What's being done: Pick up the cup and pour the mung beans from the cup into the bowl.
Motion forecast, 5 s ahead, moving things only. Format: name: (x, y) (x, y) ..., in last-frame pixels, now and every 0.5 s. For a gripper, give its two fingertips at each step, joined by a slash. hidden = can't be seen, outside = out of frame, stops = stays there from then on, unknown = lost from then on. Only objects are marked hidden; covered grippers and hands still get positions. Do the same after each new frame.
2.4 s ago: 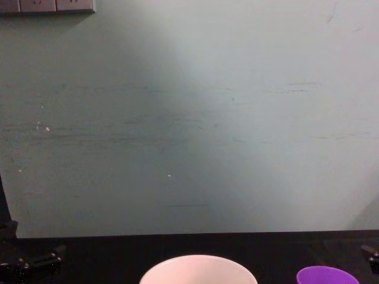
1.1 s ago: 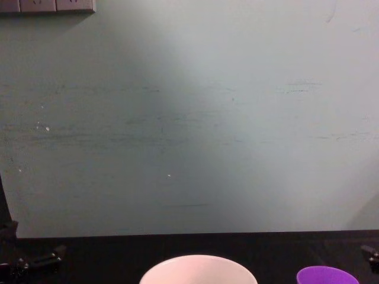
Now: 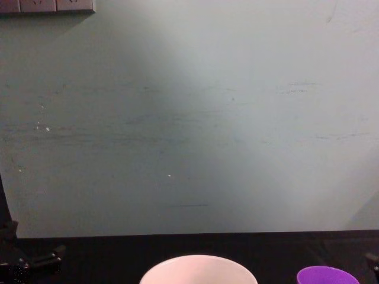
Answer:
purple plastic cup: (327, 279) (327, 279) (327, 279) (327, 279) (327, 279) (327, 279) (327, 279) (325, 276) (321, 256) (316, 232) (316, 227)
robot's right gripper: (370, 261)/outside outside outside outside outside outside outside outside (289, 240)/(322, 225) (284, 224)/(315, 210) (285, 225)/(316, 211)

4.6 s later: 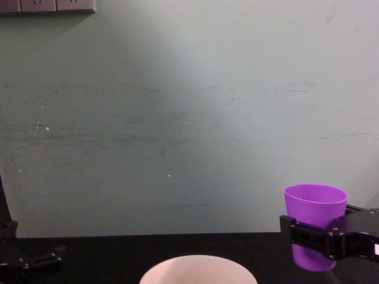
purple plastic cup: (315, 226) (316, 227) (316, 227) (316, 227) (316, 227) (316, 227) (316, 227) (315, 226) (300, 216) (274, 214) (252, 217)
robot's right gripper: (284, 225)/(315, 211) (285, 225)/(316, 212) (285, 225)/(317, 212) (285, 225)/(317, 212) (285, 225)/(317, 212) (285, 225)/(317, 212) (285, 225)/(317, 212) (285, 224)/(317, 210) (273, 225)/(303, 198) (254, 229)/(277, 194) (240, 241)/(255, 198)

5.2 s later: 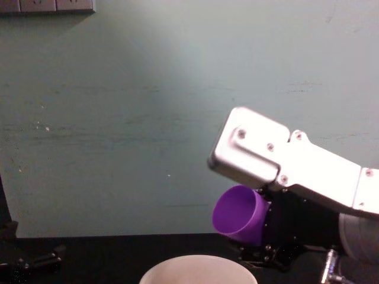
purple plastic cup: (246, 219) (231, 226) (223, 232) (219, 238) (217, 241) (216, 242) (216, 243) (215, 244) stops
mung beans: hidden hidden hidden hidden hidden hidden hidden (214, 260) (210, 264) (208, 266) (206, 267)
robot's right gripper: (236, 243)/(249, 199) (228, 252)/(233, 205) (221, 257)/(220, 209) (221, 259)/(217, 212) (222, 261)/(216, 214) (223, 261)/(215, 214) (223, 262)/(214, 216) (223, 263)/(212, 217) (222, 264)/(210, 219) stops

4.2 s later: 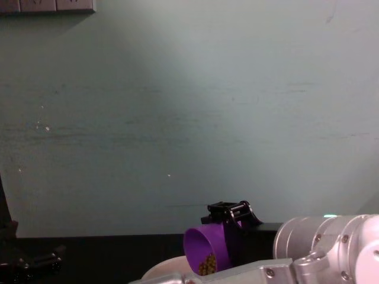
purple plastic cup: (215, 246) (215, 247) (215, 247) (215, 247) (214, 248) (214, 248) (214, 246) (214, 244) (215, 241) (216, 234) (234, 206)
robot's right gripper: (222, 265)/(209, 220) (222, 264)/(208, 220) (222, 265)/(208, 221) (221, 265)/(206, 221) (220, 265)/(205, 222) (221, 265)/(206, 222) (220, 264)/(204, 221) (218, 263)/(198, 222) (222, 252)/(193, 220) (222, 246)/(194, 212) (229, 218)/(228, 173)

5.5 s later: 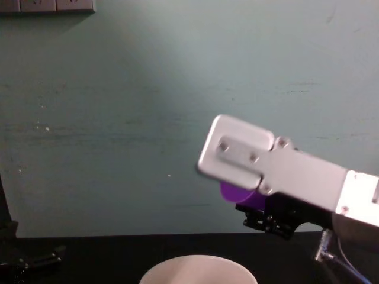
purple plastic cup: (252, 179) (277, 183) (301, 202) (304, 237) (310, 256) (312, 264) (311, 268) (310, 273) stops
robot's right gripper: (245, 205)/(258, 162) (259, 193)/(284, 158) (274, 209)/(307, 187) (276, 236)/(309, 221) (280, 260)/(314, 248) (282, 271)/(316, 260) (281, 276)/(314, 265) (275, 278)/(320, 263) (273, 232)/(321, 218) (317, 196)/(364, 185) (353, 251)/outside

